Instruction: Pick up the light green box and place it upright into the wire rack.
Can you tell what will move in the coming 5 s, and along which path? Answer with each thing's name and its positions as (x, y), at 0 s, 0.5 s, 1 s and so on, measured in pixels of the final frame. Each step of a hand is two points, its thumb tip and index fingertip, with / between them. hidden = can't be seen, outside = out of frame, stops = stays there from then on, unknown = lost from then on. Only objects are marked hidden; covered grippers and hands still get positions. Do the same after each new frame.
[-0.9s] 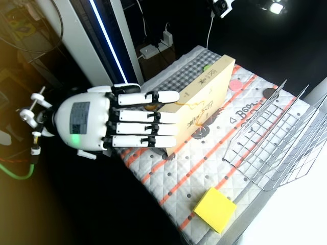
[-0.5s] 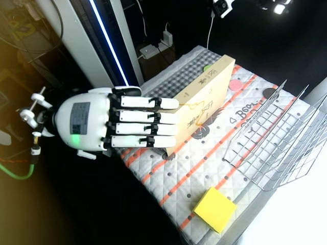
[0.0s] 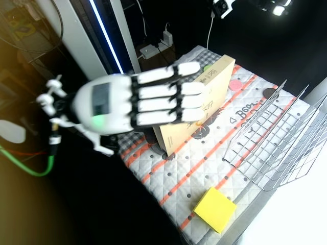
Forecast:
pale flat cardboard box: (195, 105) (195, 105) (196, 105) (194, 106) (191, 106) (199, 98) (208, 87) (217, 72) (228, 61) (242, 62) (257, 76)
white five-fingered robot hand: (156, 87)/(199, 66) (171, 94)/(216, 78) (177, 100)/(221, 93) (178, 102)/(216, 101) (174, 102)/(205, 105) (176, 93)/(213, 96) (182, 83)/(222, 87) (189, 67)/(231, 68) (199, 55)/(244, 54) (216, 58)/(262, 60) (231, 72)/(276, 77)

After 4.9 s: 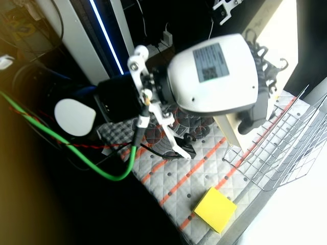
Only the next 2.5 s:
pale flat cardboard box: (256, 73) (262, 88) (267, 102) (264, 111) (263, 122) (263, 122)
white five-fingered robot hand: (230, 69)/(276, 73) (238, 84)/(278, 94) (245, 100)/(279, 115) (243, 96)/(298, 101) (226, 87)/(311, 71) (204, 79)/(291, 53)

